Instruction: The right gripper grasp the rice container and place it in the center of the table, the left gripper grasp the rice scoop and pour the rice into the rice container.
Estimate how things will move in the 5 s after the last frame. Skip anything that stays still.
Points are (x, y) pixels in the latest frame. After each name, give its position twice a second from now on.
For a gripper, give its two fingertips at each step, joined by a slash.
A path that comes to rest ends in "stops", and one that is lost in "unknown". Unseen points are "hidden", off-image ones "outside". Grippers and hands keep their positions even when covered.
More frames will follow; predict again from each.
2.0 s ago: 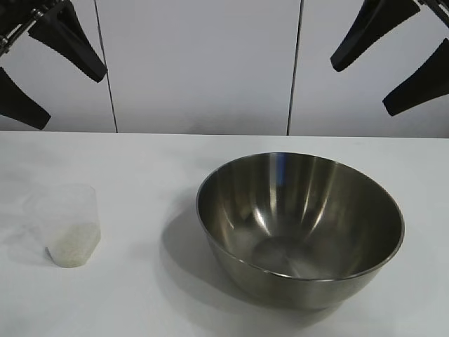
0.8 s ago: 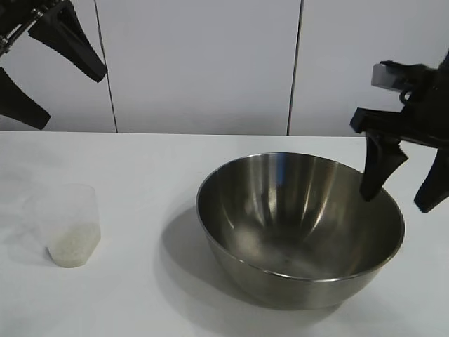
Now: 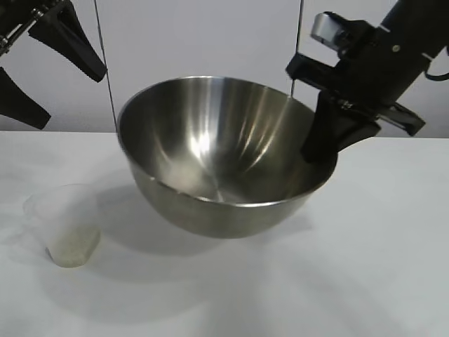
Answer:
stainless steel bowl: (226, 155) (196, 220) stops
right gripper: (307, 157)/(323, 154) (276, 216)/(290, 212) (266, 149)/(308, 159) outside outside outside outside outside outside outside outside

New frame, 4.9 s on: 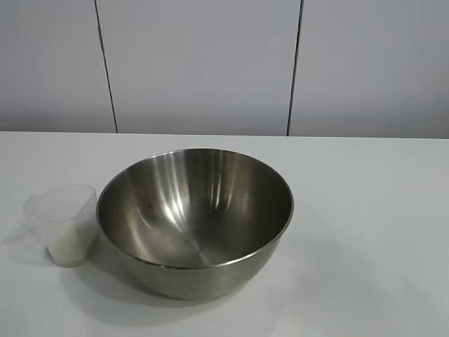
left gripper: outside outside (6, 222)/(0, 240) outside (34, 237)/(6, 265) (43, 233)/(18, 260) (49, 216)/(27, 242) (45, 205)/(31, 232) (40, 204)/(30, 233) (45, 215)/(26, 244) (50, 217)/(28, 245)

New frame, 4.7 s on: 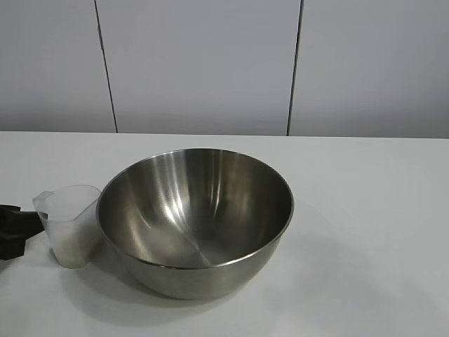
clear plastic rice scoop: (69, 224) (70, 224) (70, 224) (70, 199) (72, 157) (98, 130) (130, 135) (149, 139) (166, 134) (179, 89) (168, 61)
left gripper: (47, 220)/(24, 249) (52, 215)/(30, 242) (56, 211)/(37, 236) (55, 181)/(35, 214) (58, 132)/(34, 179) (86, 97)/(56, 156) (134, 95)/(75, 160) (172, 91)/(80, 161) (196, 92)/(102, 147) (213, 41)/(133, 104) (199, 17)/(125, 77)

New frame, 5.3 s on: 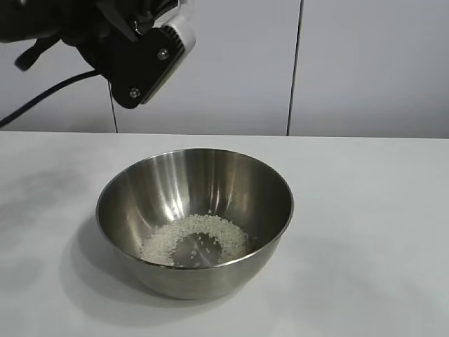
clear plastic rice scoop: (163, 36) (127, 49) (91, 62) (55, 78) (35, 115) (36, 187) (30, 213) (32, 227) (35, 228) stops
left gripper: (184, 0)/(119, 53) (142, 24)/(109, 57) (101, 48)/(99, 62) (51, 60)/(60, 67) (12, 102)/(21, 110) (11, 175)/(25, 188) (6, 199)/(18, 221) (8, 215)/(14, 239) outside outside outside

